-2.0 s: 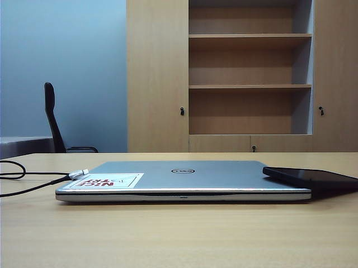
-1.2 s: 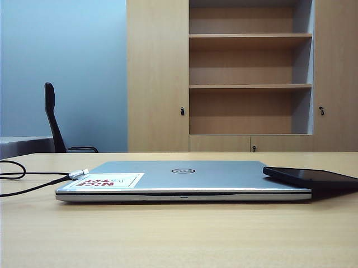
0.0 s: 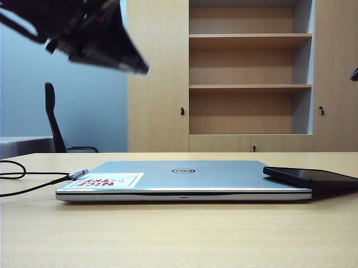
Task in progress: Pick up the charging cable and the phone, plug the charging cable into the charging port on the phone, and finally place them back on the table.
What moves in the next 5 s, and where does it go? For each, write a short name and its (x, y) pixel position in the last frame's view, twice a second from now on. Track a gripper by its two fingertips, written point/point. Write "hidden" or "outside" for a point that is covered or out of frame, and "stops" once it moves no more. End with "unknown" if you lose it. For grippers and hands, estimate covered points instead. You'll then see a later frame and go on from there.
robot's left gripper: (147, 70)/(149, 70) (145, 77)/(147, 77) (112, 81)/(114, 80) (71, 111)/(73, 111) (51, 159)/(52, 159) (44, 168)/(51, 172) (50, 172)/(60, 180) (55, 175)/(65, 185) (57, 175)/(65, 184) (50, 171)/(59, 180) (51, 181)/(60, 191)
robot's right gripper: (355, 76)/(357, 77) (355, 120)/(357, 121) (315, 91)/(316, 92) (274, 69)/(275, 69) (267, 50)/(268, 50) (270, 42)/(271, 42) (272, 41)/(273, 41) (272, 40)/(273, 41) (273, 44)/(274, 45) stops

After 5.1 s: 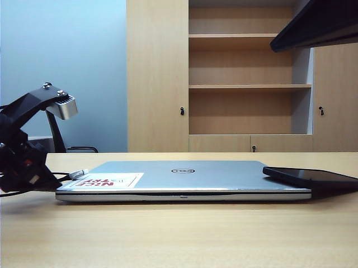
black charging cable with silver plug: (40, 186) (40, 187) (38, 178) (40, 149) (50, 138) (60, 141) (70, 143) stops
robot's left gripper: (52, 180)/(61, 190) (59, 185)/(68, 195) (62, 190)/(64, 192) (71, 137)/(73, 137) (102, 132)/(104, 132) (119, 131)/(121, 131) (135, 130)/(138, 130) stops
robot's right gripper: (273, 45)/(274, 45) (274, 45)/(274, 45) (275, 46)/(276, 47) (278, 38)/(279, 39) (292, 44)/(293, 45) (319, 75)/(321, 76) (340, 113)/(342, 114) (336, 109)/outside (319, 135)/outside (305, 151)/(344, 202) (296, 151)/(325, 198)

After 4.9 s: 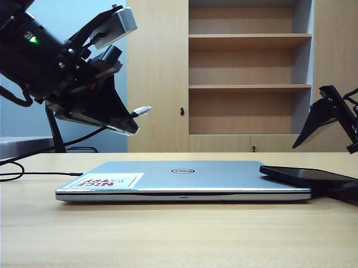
black charging cable with silver plug: (70, 143) (70, 143) (70, 143) (70, 143) (73, 146) (79, 154) (77, 171) stops
black smartphone: (310, 176) (307, 175) (296, 166) (292, 156) (330, 124) (346, 131) (357, 179) (357, 179) (356, 177) (305, 131) (243, 101)
robot's left gripper: (135, 130)/(137, 130) (135, 131)/(137, 130) (135, 131)/(137, 130) (135, 130)/(138, 130) (138, 135)/(140, 134) (147, 145)/(150, 145) (138, 168)/(140, 168) (139, 168)/(141, 168) (140, 166)/(142, 167) (143, 167)/(145, 167) (145, 165)/(148, 164)
robot's right gripper: (298, 152)/(327, 198) (296, 149)/(324, 196) (305, 161)/(319, 184) (307, 161)/(311, 165) (336, 115)/(342, 118) outside outside outside outside (303, 136)/(308, 138) (231, 99)/(234, 103)

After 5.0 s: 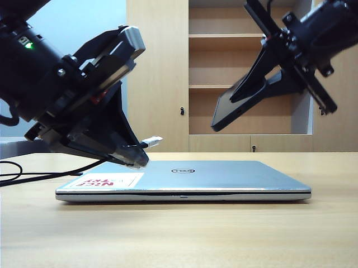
black charging cable with silver plug: (77, 171) (84, 159) (88, 156) (88, 154) (88, 153) (88, 153) (88, 153) (88, 155) (88, 162) (89, 164) (89, 165)
black smartphone: (244, 100) (231, 104) (207, 104) (207, 103) (206, 105) (206, 106) (206, 105) (204, 104) (199, 100) (197, 99) (194, 98)
robot's left gripper: (145, 165)/(147, 164) (165, 143)/(168, 142) (174, 138)/(177, 136) (175, 135)/(178, 133) (175, 135)/(178, 133) (175, 135)/(178, 133) (175, 135)/(178, 133) (175, 135)/(178, 133) (173, 141)/(176, 139) (173, 142)/(176, 139) (175, 139)/(178, 137)
robot's right gripper: (231, 98)/(235, 102) (225, 101)/(227, 105) (201, 105)/(203, 110) (200, 103)/(201, 108) (199, 106)/(200, 111) (198, 106)/(200, 110) (197, 105)/(199, 110) (197, 105)/(199, 110) (186, 100)/(187, 105) (185, 100)/(187, 105) (183, 95)/(184, 100)

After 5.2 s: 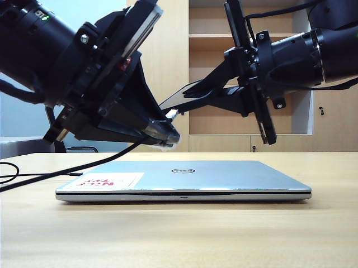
black charging cable with silver plug: (89, 165) (91, 156) (91, 150) (91, 149) (91, 147) (91, 143) (91, 144) (91, 145) (92, 143) stops
black smartphone: (194, 97) (200, 97) (205, 96) (205, 94) (207, 93) (209, 92) (208, 89) (207, 87) stops
robot's left gripper: (176, 139)/(179, 137) (180, 130)/(183, 127) (180, 127)/(183, 125) (181, 125)/(184, 123) (182, 123)/(185, 121) (183, 118)/(186, 116) (181, 123)/(184, 121) (183, 120)/(186, 117) (184, 117)/(186, 115) stops
robot's right gripper: (182, 94)/(184, 99) (193, 94)/(194, 99) (195, 95)/(196, 100) (194, 93)/(195, 97) (195, 93)/(196, 98) (199, 95)/(200, 99) (199, 86)/(200, 91) (198, 88)/(199, 93) (197, 87)/(198, 92) (198, 87)/(199, 92) (200, 87)/(201, 92)

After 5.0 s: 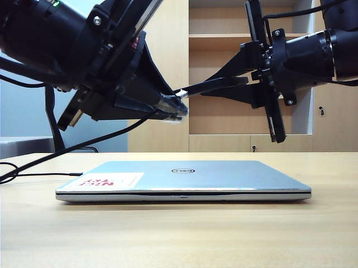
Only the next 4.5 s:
black charging cable with silver plug: (92, 141) (92, 141) (92, 141) (92, 136) (93, 136) (98, 145) (116, 164) (153, 191) (176, 208) (187, 217)
black smartphone: (209, 87) (209, 87) (209, 86) (210, 79) (209, 76) (211, 83) (232, 95) (293, 114) (317, 128) (322, 138)
robot's left gripper: (184, 116)/(187, 113) (184, 116)/(187, 113) (185, 114)/(188, 112) (186, 110)/(189, 108) (186, 106)/(189, 103) (185, 107)/(188, 103) (173, 97)/(202, 62) (161, 41)/(164, 38) (128, 52)/(130, 51) (128, 52)/(130, 50)
robot's right gripper: (200, 87)/(201, 92) (200, 87)/(201, 92) (199, 86)/(200, 91) (198, 84)/(199, 88) (194, 74)/(195, 79) (193, 78)/(194, 83) (230, 91)/(232, 95) (290, 121)/(292, 125) (320, 121)/(324, 123) (315, 144)/(318, 146)

